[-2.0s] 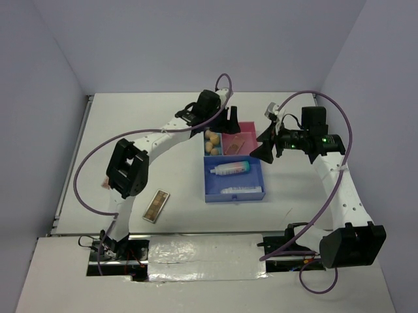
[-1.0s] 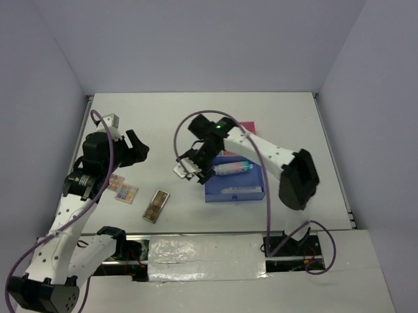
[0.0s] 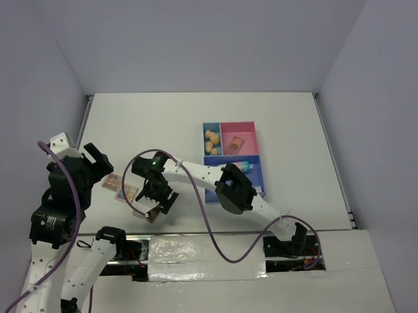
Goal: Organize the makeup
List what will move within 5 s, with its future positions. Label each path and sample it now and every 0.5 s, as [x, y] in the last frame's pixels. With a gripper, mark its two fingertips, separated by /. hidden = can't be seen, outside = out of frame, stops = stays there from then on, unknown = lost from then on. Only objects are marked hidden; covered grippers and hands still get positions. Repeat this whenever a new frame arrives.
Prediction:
long brown eyeshadow palette: [156, 206] [163, 209] [174, 183] [211, 139] [233, 138] [237, 144] stops
square multicolour eyeshadow palette: [127, 193] [127, 193] [127, 193] [127, 193] [127, 193] [127, 193] [127, 193] [127, 193] [127, 192] [131, 185] [176, 153]
robot's left gripper: [83, 165]/[105, 154] [102, 169]/[109, 164] [122, 164]/[123, 163] [125, 182]/[140, 169] [123, 185]/[137, 171] [121, 189]/[136, 174] [119, 196]/[134, 180] [119, 200]/[134, 185] [117, 197]/[131, 183] [121, 193]/[133, 180] [167, 152]/[179, 145]
robot's right gripper: [170, 206]/[153, 199] [176, 206]/[164, 201] [185, 191]/[175, 180] [218, 148]/[219, 136] [237, 146]/[242, 136] [239, 145]/[248, 129] [232, 138]/[245, 124] [231, 143]/[243, 130] [231, 145]/[243, 132] [232, 145]/[244, 131] [248, 131]/[249, 130]

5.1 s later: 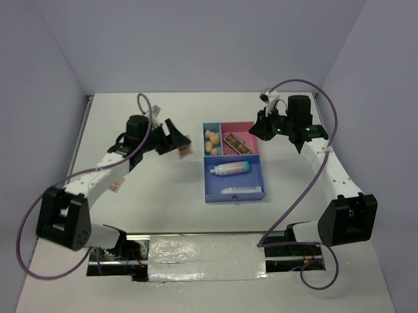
square multicolour eyeshadow palette: [185, 147] [231, 134] [236, 141] [240, 149] stops
square peach-toned eyeshadow palette: [113, 183] [113, 183] [113, 183] [113, 183] [113, 183] [113, 183] [113, 183] [113, 182] [118, 179] [153, 157] [211, 132]
robot's left gripper: [178, 146]/[190, 140] [227, 131]/[238, 128] [230, 138]/[242, 134] [225, 135]/[238, 133] [173, 140]/[173, 140] [116, 183]/[133, 170] [106, 191]/[122, 177] [106, 189]/[121, 175] [108, 186]/[119, 175] [147, 159]/[158, 152] [208, 132]/[218, 129]
robot's right gripper: [249, 131]/[250, 130] [256, 128]/[258, 127] [257, 129]/[258, 128] [256, 130]/[258, 129] [251, 137]/[253, 136] [242, 146]/[245, 143] stops

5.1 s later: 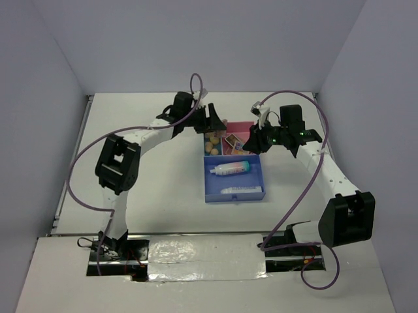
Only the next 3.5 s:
square peach-toned eyeshadow palette: [220, 128] [229, 133] [230, 136] stops
robot's left gripper: [215, 130]/[225, 128] [224, 133]/[234, 130] [222, 133]/[236, 129] [194, 122]/[210, 122] [160, 136]/[178, 136] [156, 142]/[174, 142] stops
robot's right gripper: [243, 147]/[247, 143] [244, 147]/[248, 143] [244, 148]/[249, 144] [242, 150]/[255, 138] [252, 141]/[269, 127] [262, 136]/[283, 127] [262, 133]/[284, 125] [262, 132]/[284, 125]

